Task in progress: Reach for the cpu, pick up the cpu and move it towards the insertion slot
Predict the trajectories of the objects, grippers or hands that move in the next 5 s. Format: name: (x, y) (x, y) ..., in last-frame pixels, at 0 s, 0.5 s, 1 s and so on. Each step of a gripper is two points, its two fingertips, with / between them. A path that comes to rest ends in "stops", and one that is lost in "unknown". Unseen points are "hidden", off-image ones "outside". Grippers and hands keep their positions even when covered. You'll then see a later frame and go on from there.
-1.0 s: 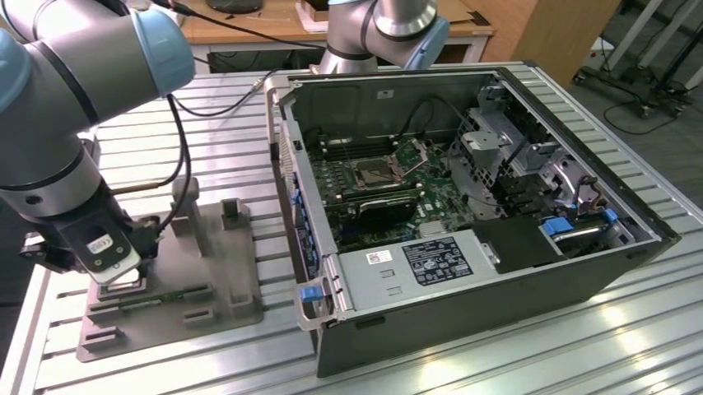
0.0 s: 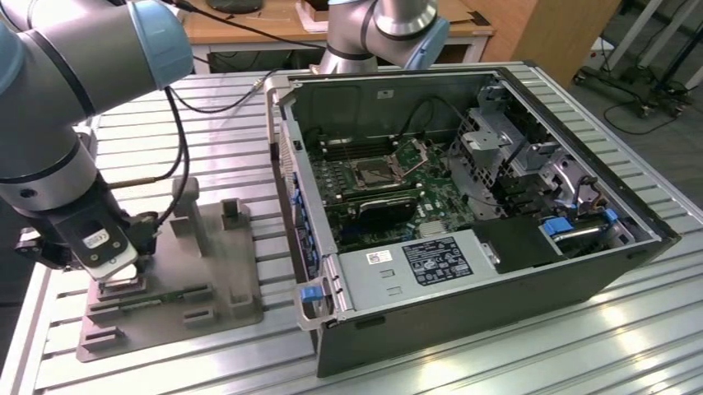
silver square CPU chip: (116, 271) (115, 268) (114, 266) (113, 264) (113, 264) (113, 263) (112, 262) (111, 261) (111, 259) stops
gripper: (138, 265)/(100, 271) (137, 262)/(98, 269) (135, 260)/(97, 267) (135, 260)/(96, 266) (135, 259)/(96, 266) (134, 259)/(95, 265) (134, 258)/(95, 264) (133, 256)/(94, 263) (132, 255)/(93, 261) stops

